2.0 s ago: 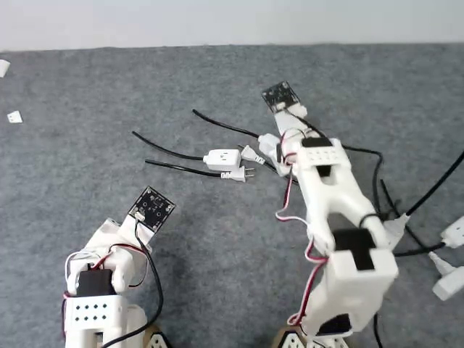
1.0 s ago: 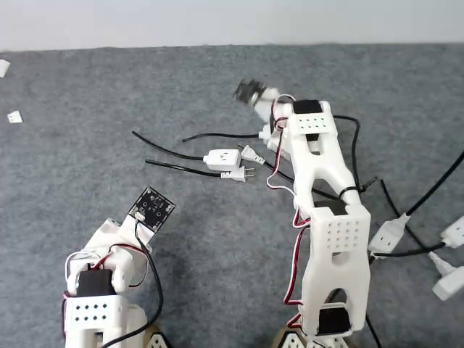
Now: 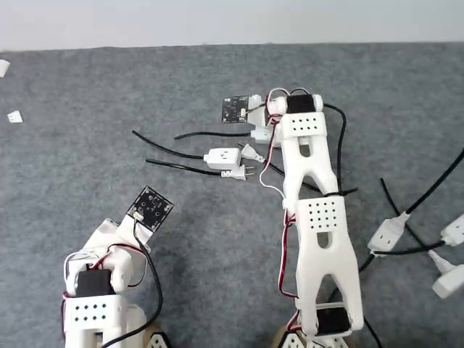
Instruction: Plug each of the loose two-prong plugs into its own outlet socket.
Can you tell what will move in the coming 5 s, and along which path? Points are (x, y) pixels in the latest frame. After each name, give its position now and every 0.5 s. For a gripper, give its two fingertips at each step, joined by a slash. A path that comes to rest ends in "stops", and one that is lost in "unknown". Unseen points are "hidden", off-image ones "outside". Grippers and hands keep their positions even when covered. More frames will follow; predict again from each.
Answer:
white outlet socket with black cord: (260, 135) (259, 108) (257, 149) (256, 189) (243, 219) (240, 223) (227, 234) (220, 235) (220, 237) (220, 240) (220, 242)
right gripper: (281, 146)/(281, 125) (270, 131)/(285, 116) (260, 171)/(279, 160) (251, 211)/(273, 204) (240, 240)/(261, 230) (237, 244)/(257, 233) (225, 254)/(244, 241) (218, 254)/(237, 243) (216, 253)/(238, 244) stops

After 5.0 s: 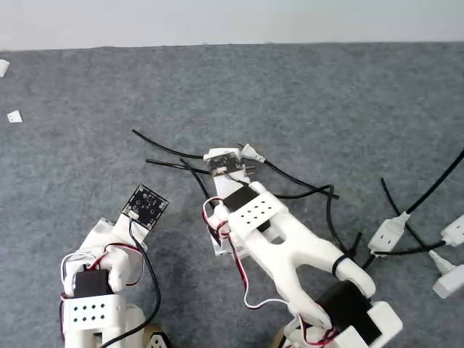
left gripper: (122, 257)/(129, 262) (122, 257)/(129, 262) (125, 254)/(139, 258) (144, 239)/(188, 239) (173, 246)/(220, 246) (202, 246)/(239, 247) (205, 248)/(241, 250) (207, 249)/(243, 253) (204, 246)/(242, 252) (168, 225)/(216, 226) (137, 207)/(186, 203)
right gripper: (213, 251)/(239, 245) (211, 256)/(239, 245) (213, 257)/(241, 242) (229, 242)/(256, 232) (254, 224)/(279, 219) (254, 224)/(279, 219) (255, 224)/(281, 219) (257, 223)/(282, 218) (263, 217)/(288, 215) (276, 189)/(301, 190) (273, 171)/(295, 163)

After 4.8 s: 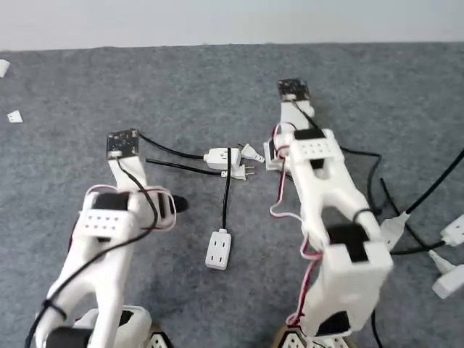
white two-prong plug with black cord: (272, 167) (270, 171) (270, 171) (270, 171) (270, 171) (270, 171) (270, 171) (271, 171) (274, 172) (295, 181) (312, 185)
right gripper: (273, 173)/(297, 168) (272, 168)/(291, 156) (297, 183)/(310, 170) (311, 199)/(322, 185) (321, 210)/(330, 196) (324, 213)/(331, 202) (321, 213)/(327, 204) (319, 214)/(323, 207) (323, 213)/(327, 206) (337, 203)/(341, 197) (333, 192)/(343, 182)

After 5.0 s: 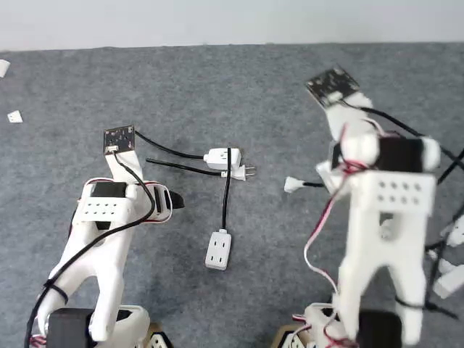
white two-prong plug with black cord: (312, 185) (317, 200) (320, 212) stops
right gripper: (333, 192)/(343, 182) (315, 188)/(328, 176) (300, 192)/(316, 178) (299, 220)/(315, 204) (315, 225)/(328, 209) (337, 243)/(348, 227) (351, 255)/(361, 237) (360, 254)/(370, 238) (362, 253)/(372, 238) (361, 255)/(369, 244) (362, 256)/(367, 247)

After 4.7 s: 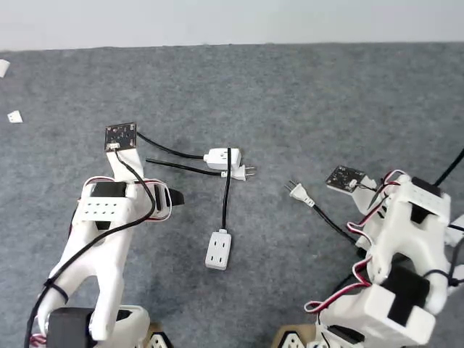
white two-prong plug with black cord: (321, 213) (321, 213) (321, 213) (325, 208) (329, 202) (331, 198) (325, 201) (320, 203) (320, 203) (318, 199) (318, 200)
right gripper: (360, 257)/(367, 246) (362, 256)/(367, 248) (364, 256)/(368, 249) (358, 237)/(362, 231) (350, 214)/(355, 208) (340, 191)/(346, 184) (325, 169)/(334, 160) (310, 149)/(323, 138) (300, 176)/(316, 180) (299, 217)/(316, 218) (298, 202)/(316, 206)

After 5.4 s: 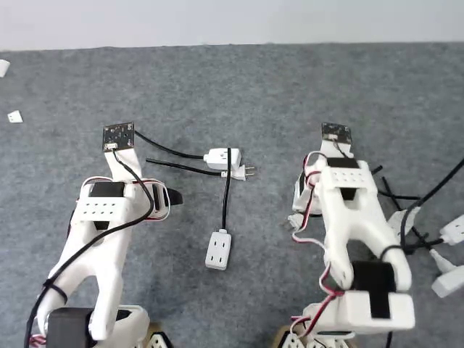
white two-prong plug with black cord: (320, 206) (320, 206) (319, 206) (319, 205) (312, 201) (272, 198) stops
right gripper: (302, 213)/(320, 216) (302, 217)/(320, 222) (303, 218)/(320, 223) (306, 214)/(318, 218) (303, 208)/(312, 211) (274, 212)/(281, 208) (276, 217)/(283, 211) (275, 217)/(283, 212) (273, 220)/(286, 214) stops

